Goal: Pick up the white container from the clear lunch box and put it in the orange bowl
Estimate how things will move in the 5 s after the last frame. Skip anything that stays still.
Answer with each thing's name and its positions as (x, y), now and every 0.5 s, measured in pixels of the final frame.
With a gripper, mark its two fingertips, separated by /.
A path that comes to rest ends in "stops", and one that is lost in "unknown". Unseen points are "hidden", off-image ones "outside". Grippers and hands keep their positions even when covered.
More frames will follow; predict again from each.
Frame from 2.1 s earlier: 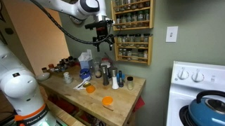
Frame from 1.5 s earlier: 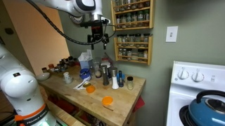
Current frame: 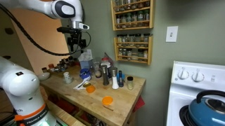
gripper: (82, 53)/(73, 52) (70, 53)/(61, 53) (68, 55)/(59, 55) (58, 66)/(48, 66) (58, 68)/(49, 68) (64, 71)/(55, 72) (67, 73)/(59, 73) (69, 72)/(60, 71) (69, 71)/(61, 71) (68, 72)/(60, 72) (69, 74)/(61, 74)

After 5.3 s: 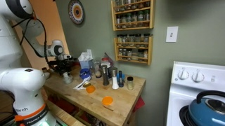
small white container: (67, 78) (67, 75) (66, 72) (66, 70) (73, 75) (81, 80) (84, 82) (86, 84) (88, 82) (89, 83) (90, 84)
gripper: (69, 75)/(62, 75) (68, 76)/(64, 76) (67, 71)/(63, 71) (68, 67)/(63, 67) (80, 75)/(76, 75) (82, 78)/(79, 77) (85, 81)/(82, 81) (87, 81)/(84, 80) (88, 80)/(86, 79) (89, 80)/(87, 79) (90, 81)/(88, 79)

